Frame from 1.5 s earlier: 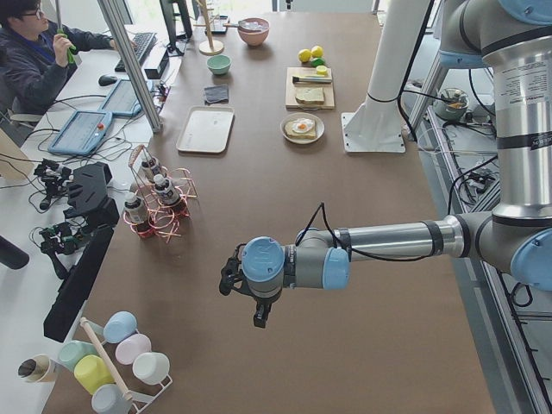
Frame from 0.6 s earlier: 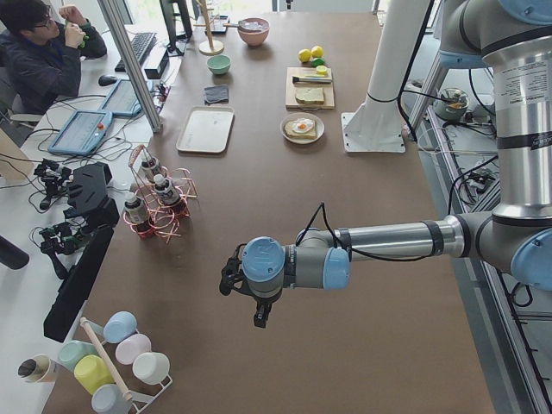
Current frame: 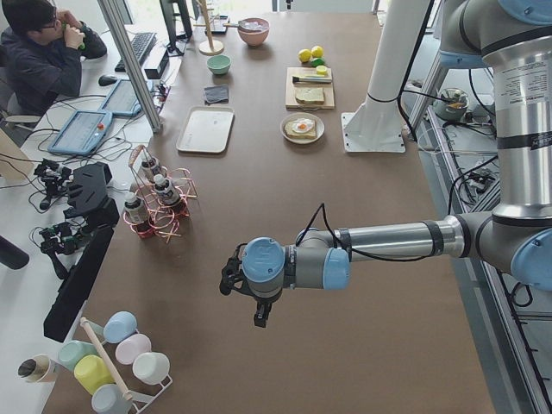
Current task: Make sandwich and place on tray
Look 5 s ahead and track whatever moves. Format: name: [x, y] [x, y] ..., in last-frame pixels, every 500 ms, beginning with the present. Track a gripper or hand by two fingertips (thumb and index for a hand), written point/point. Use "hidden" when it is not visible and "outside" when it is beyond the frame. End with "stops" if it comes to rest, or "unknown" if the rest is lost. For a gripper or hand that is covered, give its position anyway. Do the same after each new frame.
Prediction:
stick with green handle: [62, 19] [62, 20] [62, 21] [62, 22] [63, 23] [65, 19] [67, 15] [69, 12] [75, 17] [80, 22] [85, 26]
human hand on the left: [72, 28]/[84, 35] [71, 28]/[82, 35] [69, 29]/[80, 35] [71, 31]/[83, 39] [73, 33]/[85, 43] [72, 31]/[83, 41] [71, 28]/[80, 38] [69, 26]/[77, 36] [67, 29]/[75, 38] [64, 32]/[72, 40] [62, 34]/[70, 42]
human hand on the right: [63, 21]/[57, 15] [61, 23]/[55, 18] [60, 25]/[54, 20] [60, 24]/[54, 19] [61, 23]/[55, 17] [64, 21]/[58, 15] [67, 19]/[61, 13] [69, 19]/[64, 12] [68, 24]/[62, 18] [67, 29]/[61, 24] [66, 33]/[60, 28]
robot's left gripper: [264, 317]/[273, 286] [264, 317]/[273, 286] [264, 317]/[273, 286] [264, 317]/[272, 285] [263, 314]/[271, 282] [259, 306]/[264, 274] [258, 304]/[261, 272] [239, 289]/[247, 258] [213, 247]/[229, 222] [221, 213]/[232, 190] [243, 183]/[247, 161]
robot's right gripper: [290, 10]/[292, 2] [289, 10]/[292, 2] [288, 10]/[290, 2] [284, 11]/[285, 4] [283, 12]/[285, 5] [283, 13]/[286, 6] [283, 12]/[285, 5] [277, 8]/[277, 2] [273, 7]/[270, 2] [267, 19]/[267, 15] [271, 47]/[273, 41]

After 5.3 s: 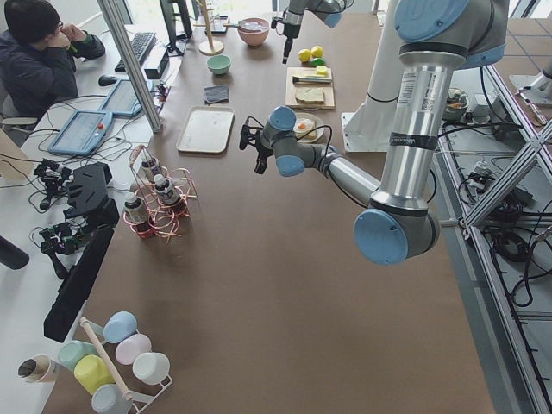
plain bread slice: [310, 96] [310, 96] [310, 96] [310, 96] [310, 96] [309, 94] [307, 87] [305, 80] [303, 82] hidden hidden
stick with green handle: [85, 26] [75, 14] [71, 13] stops
human hand on the right: [66, 33]/[60, 28] [66, 28]/[60, 22] [66, 27]/[61, 21] stops
robot's left gripper: [257, 170]/[260, 150] [270, 148]/[271, 130] [274, 143]/[275, 125] stops
robot's right gripper: [285, 66]/[287, 59] [305, 81]/[306, 74] [315, 86]/[315, 82] [316, 90]/[316, 86] [318, 92]/[318, 88] [319, 93]/[318, 90] [318, 89]/[318, 88] [314, 80]/[314, 80] [310, 87]/[310, 87] [308, 103]/[308, 102] [309, 111]/[309, 111]

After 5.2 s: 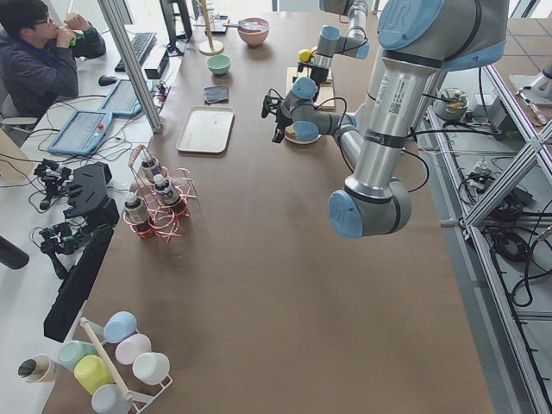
stick with green handle: [70, 14] [64, 16] [59, 19] [41, 16] stops
human hand on the right: [69, 23]/[64, 18] [64, 24]/[58, 19] [59, 25]/[52, 21] [65, 30]/[60, 25] outside outside outside outside outside outside outside
robot's left gripper: [274, 142]/[277, 124] [274, 142]/[277, 124] [275, 142]/[278, 124] [275, 142]/[278, 125] [282, 145]/[284, 127] [294, 149]/[295, 133] [299, 148]/[300, 141] [299, 147]/[300, 141] [300, 147]/[300, 142] [301, 143]/[301, 143] [295, 136]/[295, 136]
robot's right gripper: [309, 112]/[309, 112] [313, 114]/[313, 114] [315, 116]/[315, 116] [302, 109]/[302, 104] [275, 85]/[275, 77] [261, 56]/[260, 46] [262, 36]/[260, 26] [263, 33]/[260, 24] stops

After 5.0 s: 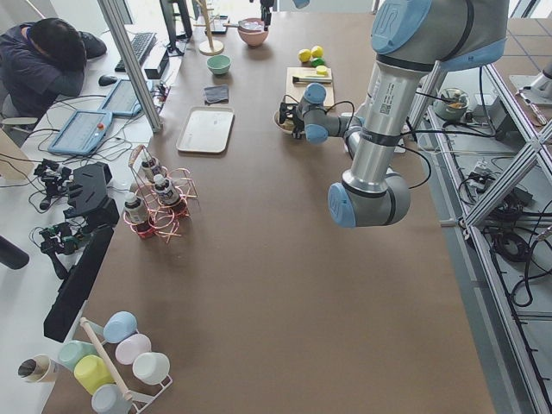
plain bread slice: [296, 111] [266, 109] [236, 107] [223, 107] [212, 108] [207, 109] stops
round white plate: [295, 119] [265, 117] [236, 115] [223, 115] [212, 115] [207, 117] [207, 119] stops
bread slice with fried egg: [295, 119] [265, 117] [236, 115] [223, 115] [212, 115] [207, 117] [207, 119] stops
stick with green handle: [40, 15] [50, 27] [61, 39] stops
human hand on the right: outside outside [66, 37]/[62, 32] [66, 38]/[62, 33] [66, 39]/[61, 35] [65, 41]/[60, 37] [64, 42]/[59, 39] stops
robot's left gripper: [294, 136]/[294, 135] [270, 132]/[270, 132] [235, 130]/[235, 129] [209, 129]/[209, 128] [203, 126]/[203, 126] [204, 128]/[205, 125] [199, 128]/[203, 114] [217, 125]/[221, 107] [227, 143]/[235, 125] [212, 221]/[229, 199] [221, 285]/[236, 256]
robot's right gripper: [266, 32]/[263, 22] [268, 29]/[266, 21] [271, 21]/[269, 14] [274, 16]/[272, 8] [276, 16]/[273, 8] [276, 16]/[274, 8] [278, 16]/[276, 8] [282, 17]/[280, 9] [285, 14]/[284, 6] stops

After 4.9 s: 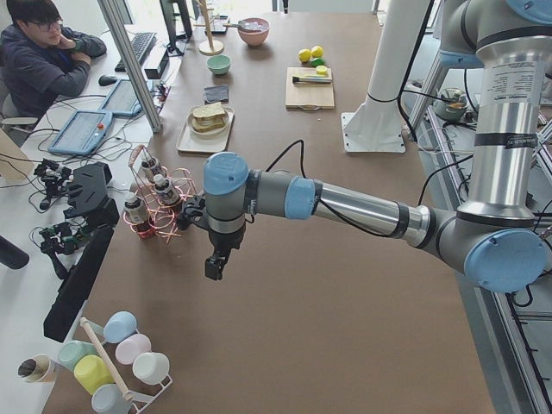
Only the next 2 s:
human hand on the right: [63, 45]/[57, 42] [63, 45]/[57, 42] [78, 47]/[76, 44] [96, 50]/[98, 47] [112, 53]/[118, 49]
robot's left gripper: [218, 275]/[235, 248] [242, 313]/[253, 280] [257, 326]/[265, 292] [263, 333]/[270, 299] [265, 336]/[271, 301]

